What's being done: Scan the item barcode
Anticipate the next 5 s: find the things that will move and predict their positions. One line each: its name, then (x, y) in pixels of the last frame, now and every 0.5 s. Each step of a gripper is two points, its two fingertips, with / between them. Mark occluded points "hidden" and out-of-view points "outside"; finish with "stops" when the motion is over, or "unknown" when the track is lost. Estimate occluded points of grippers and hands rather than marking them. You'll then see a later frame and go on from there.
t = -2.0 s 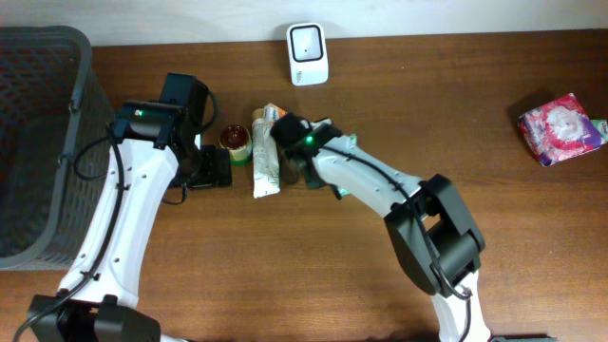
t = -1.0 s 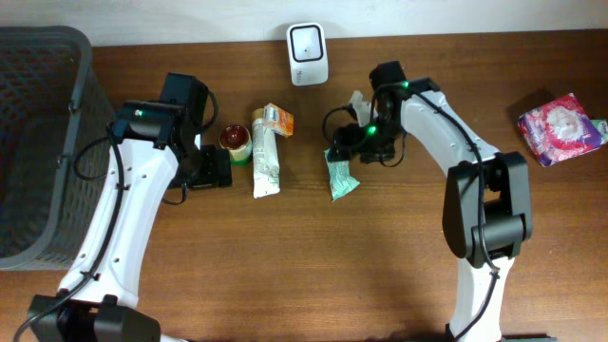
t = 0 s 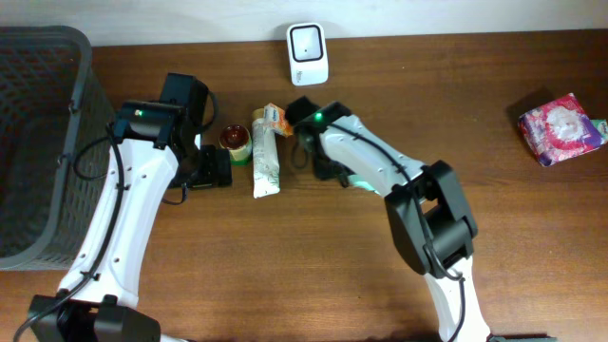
teal packet: (353, 173) (352, 162) (344, 144) (331, 105) (318, 60) (312, 25) (398, 59) (512, 100) (517, 99) stops
robot's right gripper: (344, 170)/(361, 166) (346, 157)/(379, 151) (350, 160)/(354, 160) (314, 38)/(316, 38) (310, 33)/(313, 33) (312, 28)/(316, 28) (420, 34)/(422, 34) (515, 88)/(540, 99) (416, 74)/(455, 83) (270, 106)/(309, 96) (261, 114)/(285, 110)

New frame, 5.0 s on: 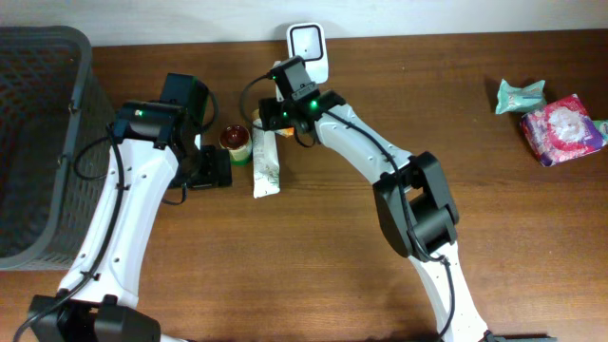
small orange tissue pack: (278, 120) (286, 124) (297, 132) (320, 148) (343, 165) (343, 165) (344, 167) (347, 172) stops
robot's right gripper: (261, 114)/(285, 110) (278, 123)/(278, 123) (299, 109)/(325, 113) (286, 116)/(298, 120) (330, 153)/(349, 152) (316, 147)/(346, 154) (329, 148)/(346, 159) (345, 166)/(345, 166) (323, 160)/(324, 160) (332, 152)/(355, 156) (334, 163)/(351, 165)

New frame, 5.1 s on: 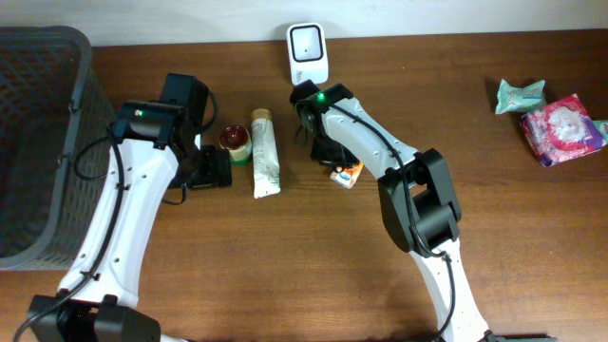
small orange tissue pack: (347, 172) (321, 158) (306, 168) (332, 166) (333, 172) (333, 172) (333, 172) (333, 172) (324, 153) (326, 127) (343, 99)
robot's right gripper: (343, 164)/(348, 165) (314, 147)/(314, 147) (304, 159)/(304, 159) (342, 167)/(343, 168) (353, 154)/(387, 161) (338, 167)/(358, 165) (334, 164)/(354, 162) (333, 167)/(353, 165) (333, 174)/(333, 174) (327, 124)/(327, 124) (347, 102)/(347, 102)

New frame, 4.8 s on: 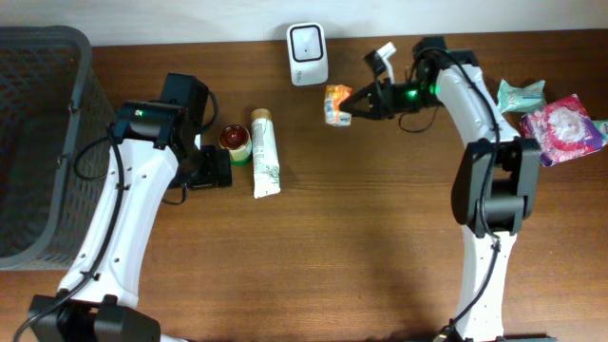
small orange tissue pack: (337, 105) (338, 111) (335, 120) (334, 118) (327, 108) hidden hidden hidden hidden (503, 131) (503, 131)
robot's right gripper: (342, 107)/(342, 107) (338, 116)/(338, 116) (339, 121)/(339, 121) (338, 122)/(338, 122) (332, 121)/(332, 121) (354, 58)/(354, 58) (319, 38)/(319, 37) (342, 30)/(342, 30) (501, 73)/(502, 73) (504, 93)/(547, 103) (434, 81)/(474, 96)

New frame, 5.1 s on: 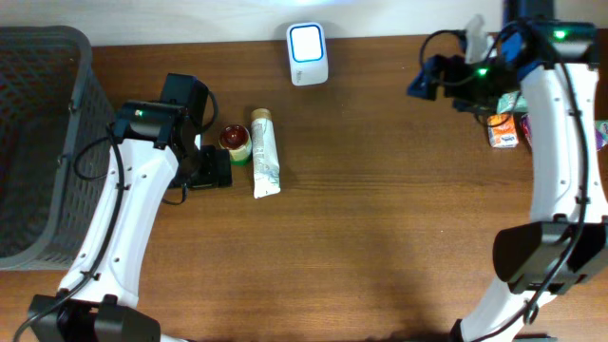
robot's left gripper: (168, 187)/(220, 181) (168, 187)/(220, 181) (187, 170)/(237, 162) (157, 170)/(206, 154) (142, 175)/(193, 159) stops
robot's right gripper: (412, 90)/(452, 102) (381, 100)/(421, 107) (342, 141)/(381, 143) (324, 134)/(362, 132) (293, 154)/(332, 145) (274, 157)/(313, 150) (259, 158)/(296, 152) (263, 151)/(302, 148) (263, 154)/(302, 151) (248, 165)/(287, 161) (251, 169)/(285, 167)

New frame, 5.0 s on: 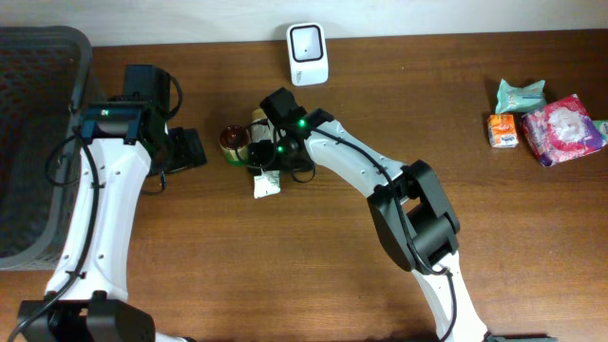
white tube with gold cap: (265, 154) (315, 155) (356, 158) (365, 162) (365, 162) (363, 163) (357, 161) (335, 135) (326, 116) stops
robot's right gripper: (251, 169)/(285, 167) (288, 172)/(291, 172) (360, 173)/(362, 173) (353, 178)/(384, 172) (364, 151)/(397, 152) (347, 154)/(377, 152) (361, 168)/(361, 168) (330, 136)/(330, 136) (316, 125)/(316, 125) (326, 122)/(326, 121) (325, 122)/(326, 122)

